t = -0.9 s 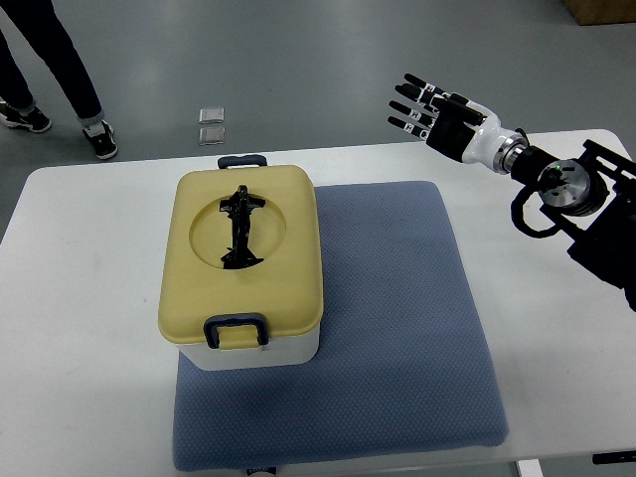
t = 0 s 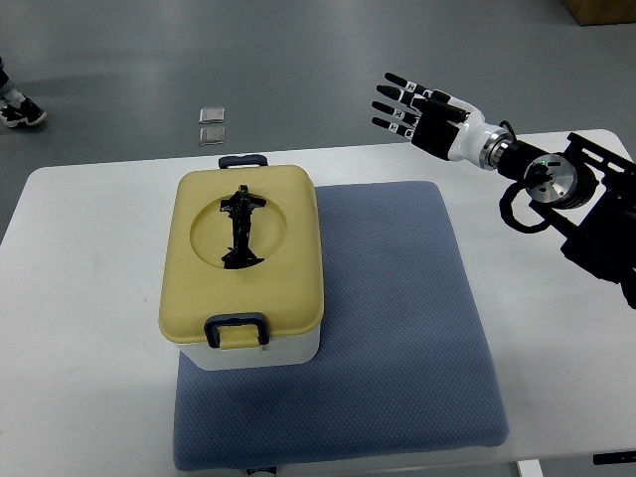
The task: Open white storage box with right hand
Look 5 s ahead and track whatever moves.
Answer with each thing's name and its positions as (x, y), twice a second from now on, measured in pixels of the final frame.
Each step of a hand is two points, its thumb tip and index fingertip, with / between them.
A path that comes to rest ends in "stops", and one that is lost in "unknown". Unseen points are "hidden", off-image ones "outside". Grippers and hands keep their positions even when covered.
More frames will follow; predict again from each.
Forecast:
yellow lid with black handle: (242, 252) (242, 252) (242, 252) (242, 252) (242, 252) (242, 252) (242, 252) (242, 252) (237, 261) (221, 229) (271, 159)
white and black robot hand: (415, 102)/(386, 76) (383, 129)/(341, 79) (350, 155)/(297, 82) (311, 184)/(232, 112) (284, 217)/(188, 173) (271, 236)/(181, 218) (263, 232)/(196, 225) (254, 227)/(211, 231) (243, 227)/(210, 233) (242, 176)/(208, 180) (301, 96)/(267, 98)

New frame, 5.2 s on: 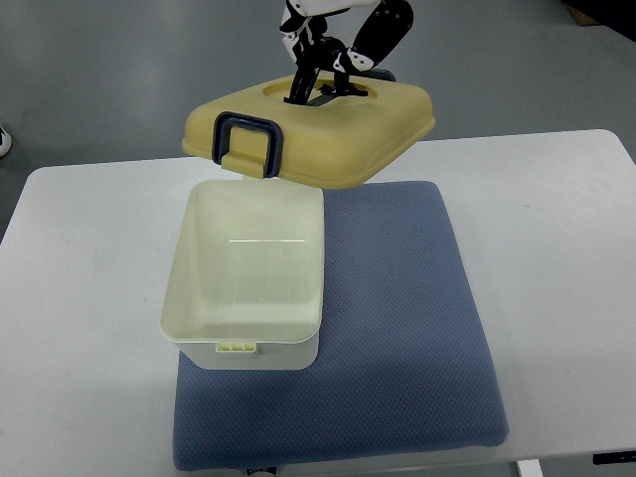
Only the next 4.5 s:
yellow lid with black handle: (310, 128) (418, 157) (447, 197) (442, 228) (416, 243) (406, 256) stops
white and black robot hand: (338, 66)/(305, 67) (436, 108)/(407, 107) (465, 157)/(438, 155) (460, 194)/(428, 188) (429, 209)/(382, 195) (431, 225)/(363, 190) (414, 203)/(367, 147) (416, 169)/(374, 121) (409, 133)/(380, 93) (414, 124)/(391, 89)

